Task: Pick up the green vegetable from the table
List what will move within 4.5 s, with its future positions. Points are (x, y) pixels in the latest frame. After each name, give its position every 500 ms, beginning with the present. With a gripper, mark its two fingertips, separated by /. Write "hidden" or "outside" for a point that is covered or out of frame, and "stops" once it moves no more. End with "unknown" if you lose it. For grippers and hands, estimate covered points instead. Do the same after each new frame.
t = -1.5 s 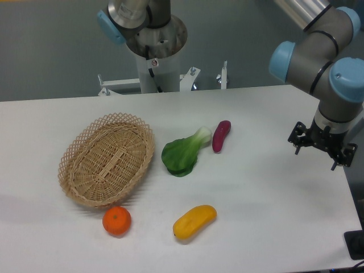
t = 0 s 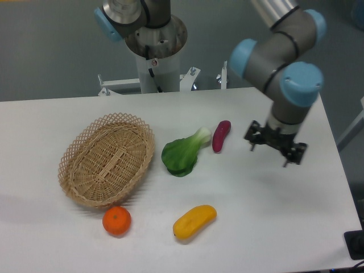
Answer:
green bok choy: (184, 153) (184, 153) (184, 153) (184, 153) (184, 153) (187, 155) (198, 158) (235, 163) (279, 164) (298, 164)
gripper: (284, 164)/(254, 149) (244, 160)/(219, 142) (214, 151)/(193, 132) (203, 152)/(183, 133) (200, 153)/(184, 138) (197, 150)/(192, 146) (209, 152)/(203, 148) (245, 156)/(239, 152) (288, 156)/(280, 153) (306, 154)/(299, 152)

